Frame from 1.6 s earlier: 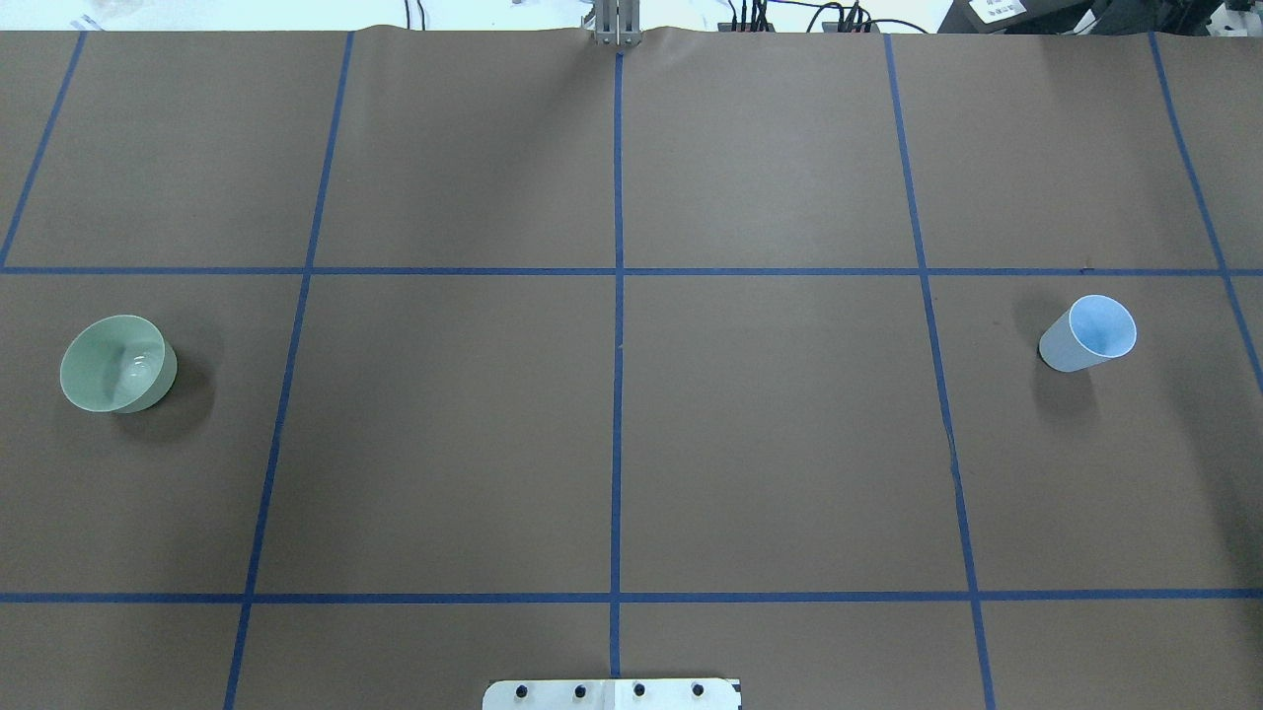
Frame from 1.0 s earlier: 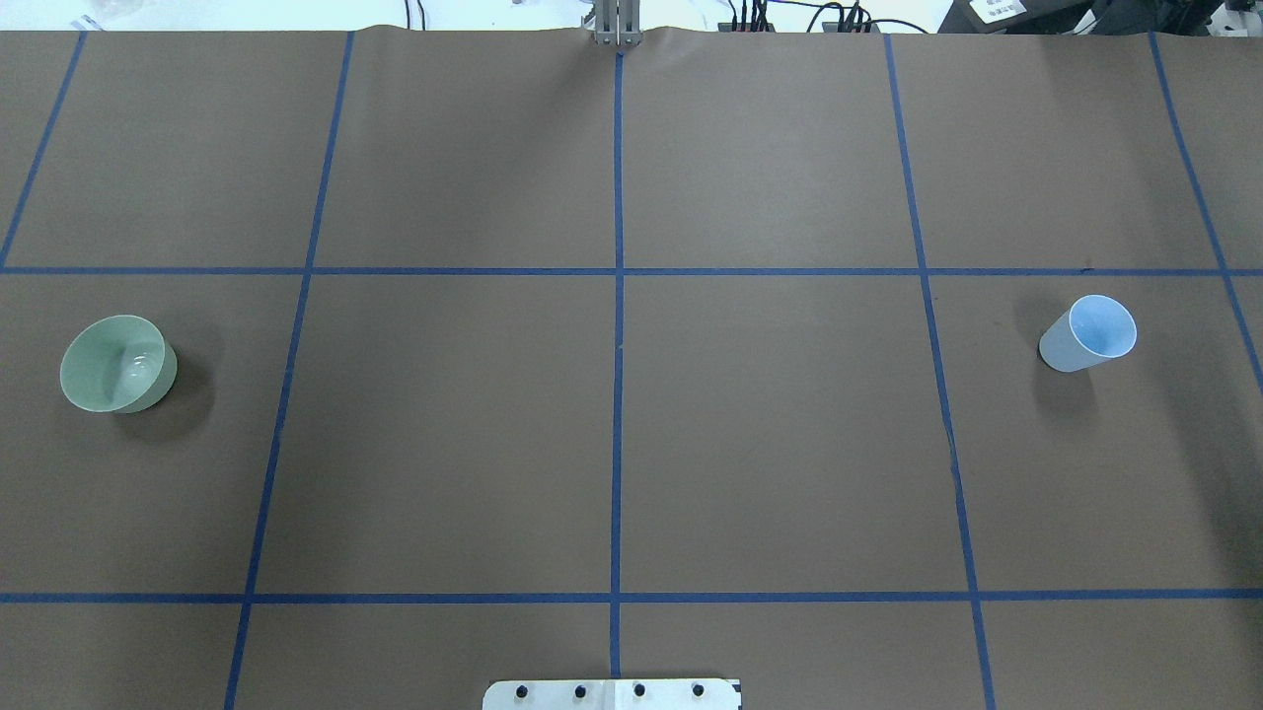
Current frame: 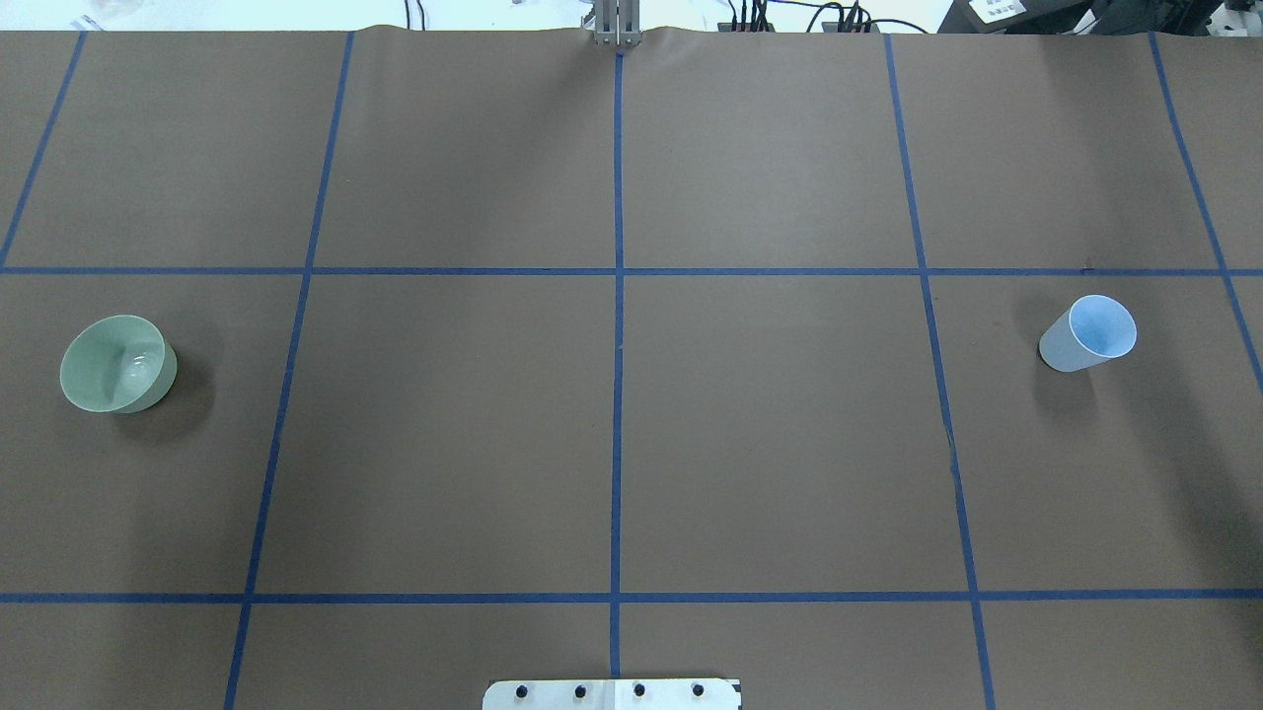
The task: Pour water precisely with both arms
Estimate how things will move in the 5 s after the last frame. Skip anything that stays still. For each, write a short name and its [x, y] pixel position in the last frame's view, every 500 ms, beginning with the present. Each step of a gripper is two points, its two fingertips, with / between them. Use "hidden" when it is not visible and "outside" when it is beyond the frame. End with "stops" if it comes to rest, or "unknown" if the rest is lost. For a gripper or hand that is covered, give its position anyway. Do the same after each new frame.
pale green bowl: [118, 365] [118, 365] [118, 365] [118, 365] [118, 365] [298, 319] [480, 288] [601, 318] [619, 331] stops
robot's left gripper: outside outside outside/[72, 332] [37, 350]/[101, 351] [86, 353]/[93, 353] [237, 292]/[239, 291] [472, 299]/[474, 298] [566, 327]/[568, 327] [572, 339]/[574, 339] [570, 338]/[572, 337] [547, 336]/[590, 326]

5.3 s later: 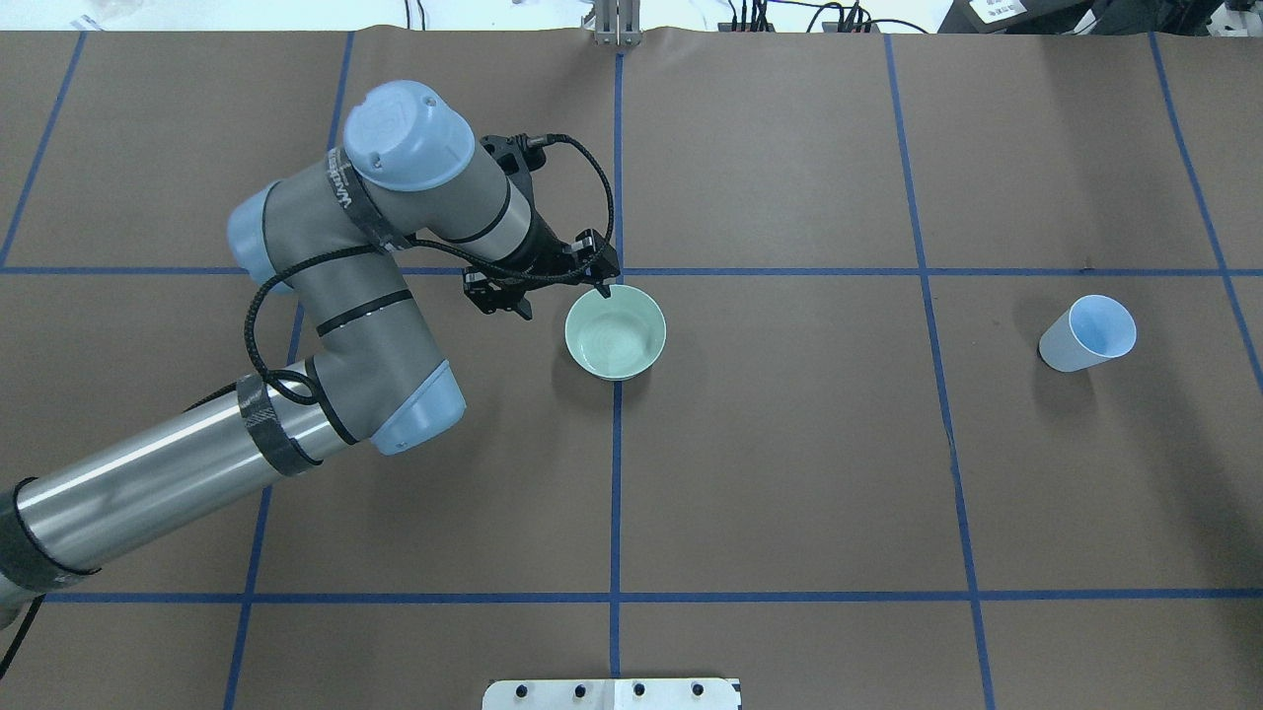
robot's left gripper: [529, 309]/[600, 289] [427, 296]/[504, 282] [320, 294]/[397, 290] [240, 289]/[316, 294] [225, 286]/[301, 294] stops
robot's right gripper: outside [1230, 313]/outside [1149, 330]/[1205, 301] [1167, 344]/[1217, 306] [1144, 357]/[1191, 322] [1114, 377]/[1161, 336] [1102, 371]/[1150, 329] [1078, 362]/[1124, 320] [1065, 357]/[1111, 317] [1060, 353]/[1105, 314] [1054, 346]/[1091, 313]

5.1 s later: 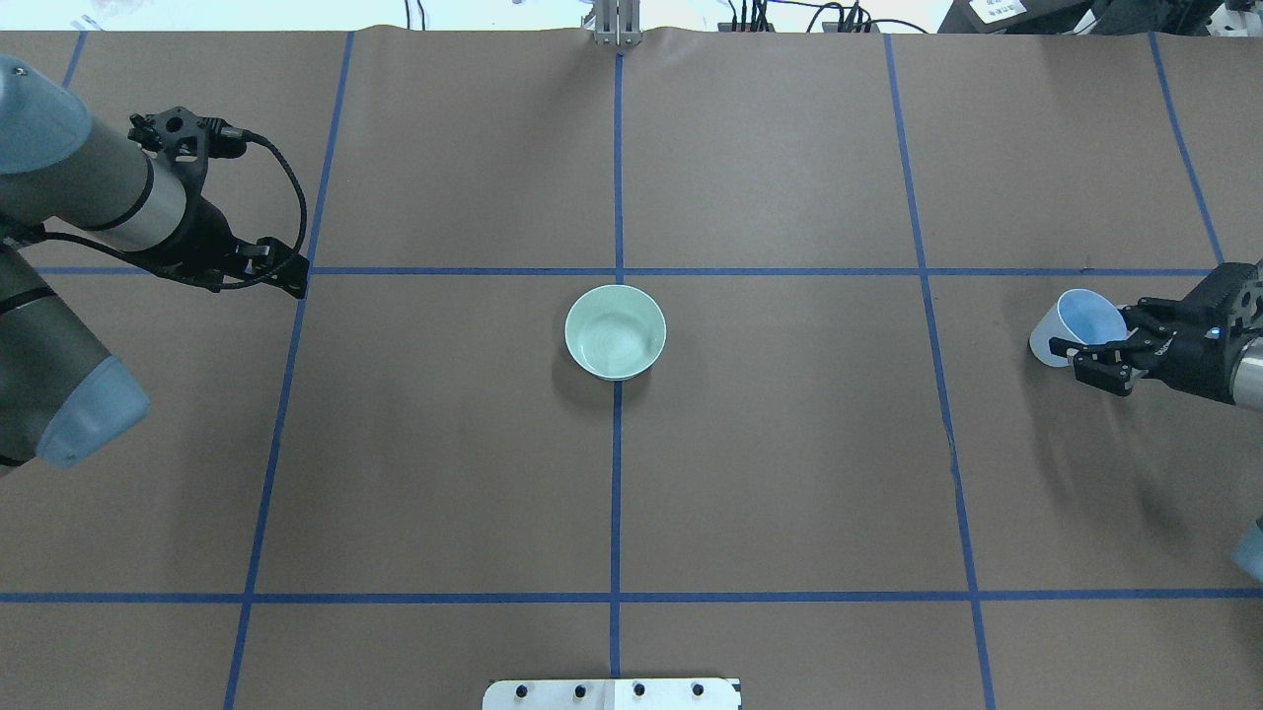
light blue cup: [1077, 329] [1025, 286] [953, 239] [813, 274] [747, 311] [705, 331] [692, 326] [684, 311] stops
robot's left gripper: [223, 283]/[300, 289] [217, 280]/[294, 286] [180, 267]/[257, 277] [103, 251]/[180, 268] [92, 253]/[169, 271] stops
robot's right gripper: [1050, 343]/[1086, 311] [995, 295]/[1035, 266] [907, 257]/[955, 227] [770, 305]/[820, 267] [708, 357]/[753, 316] [682, 359]/[719, 316] [663, 350]/[694, 305] [667, 333]/[690, 286] [675, 332]/[691, 284] [683, 338]/[693, 289] [686, 333]/[694, 285]

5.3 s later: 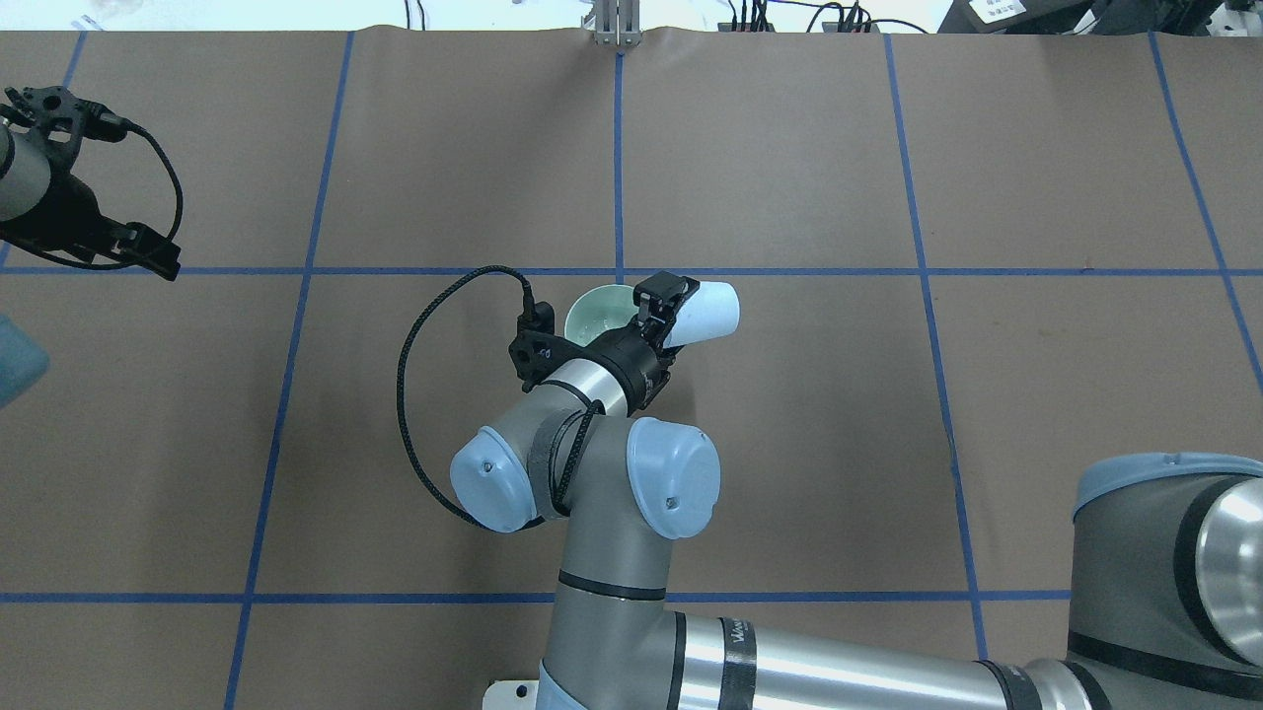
light blue cup: [693, 314] [689, 308] [754, 299] [921, 269] [1058, 306] [1137, 335] [1115, 347] [1115, 360] [1117, 369] stops
robot's right gripper: [682, 333]/[691, 286] [667, 332]/[695, 290] [737, 312]/[788, 283] [899, 280]/[955, 261] [1073, 320]/[1126, 306] [1116, 335]/[1167, 323] [1076, 353]/[1125, 339] [1087, 366]/[1135, 353] [1088, 374]/[1135, 362] [1087, 378]/[1142, 364] [1085, 379]/[1152, 362]

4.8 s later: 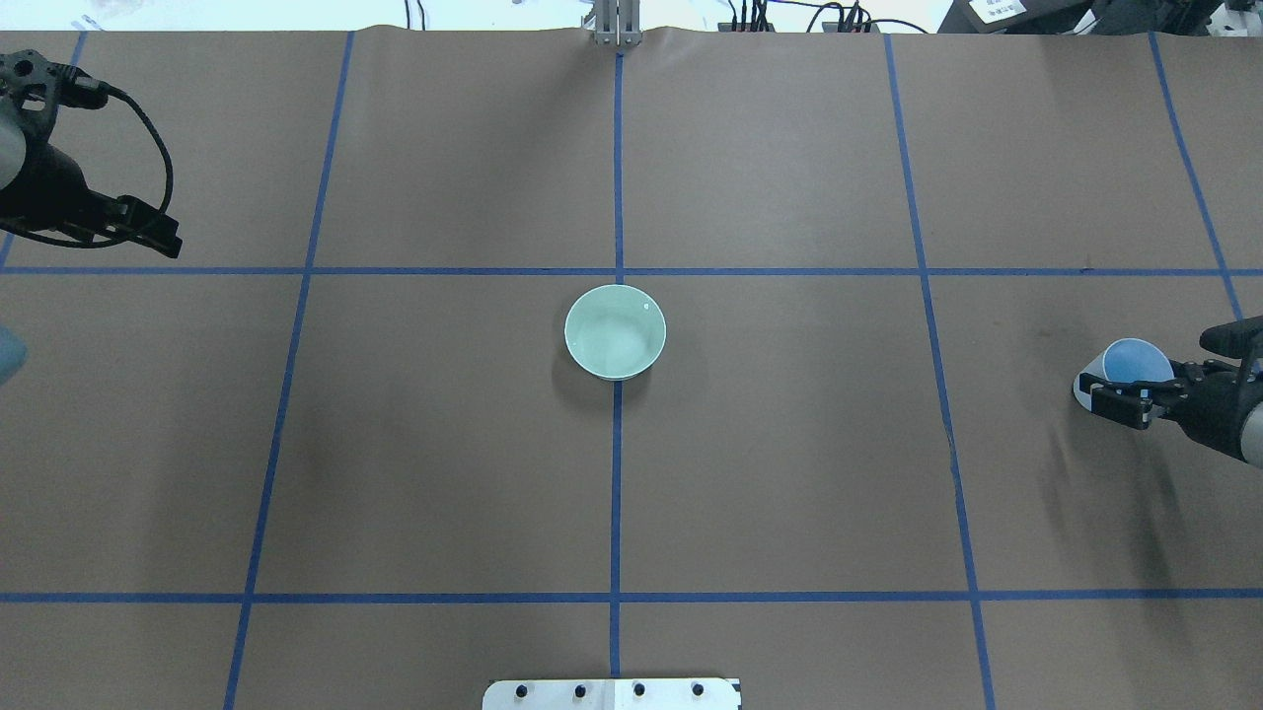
pale green bowl: [616, 331] [616, 331] [616, 331] [616, 331] [616, 331] [616, 331] [616, 328] [602, 315] [449, 289] [211, 320] [110, 346]
robot's left gripper: [93, 235]/[173, 249] [120, 236]/[201, 243] [245, 274]/[323, 271] [424, 311]/[498, 300] [512, 324]/[581, 316] [522, 333]/[581, 325] [544, 338]/[574, 334] [565, 319]/[566, 319] [410, 290]/[411, 290] [152, 320]/[153, 320] [65, 344]/[66, 344]
robot's right gripper: [1084, 379]/[1150, 363] [1099, 380]/[1166, 363] [1134, 363]/[1201, 346] [1204, 322]/outside outside outside outside outside outside outside outside

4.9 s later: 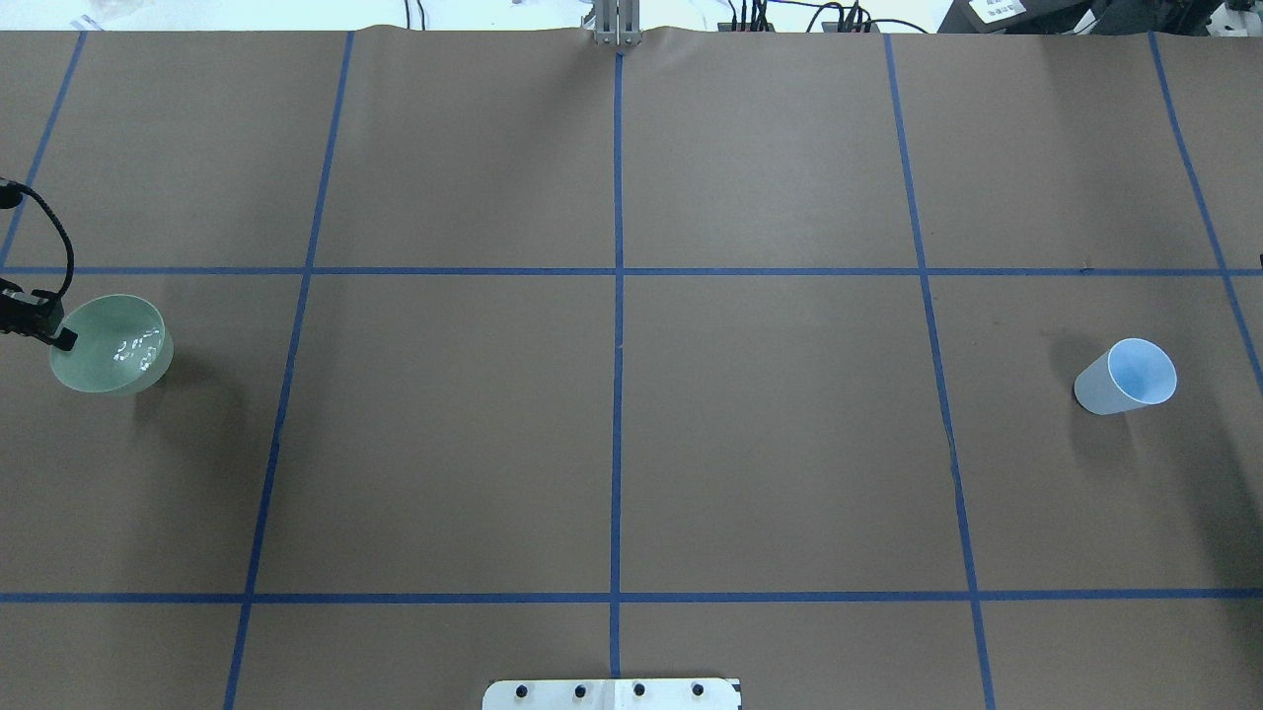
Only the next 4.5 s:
robot's left gripper: [68, 343]/[70, 343] [60, 350]/[61, 350] [56, 354]/[58, 354] [24, 321]/[76, 323] outside outside outside outside outside outside
robot's right gripper: outside outside outside [1250, 245]/outside [1255, 217]/outside outside outside outside outside outside

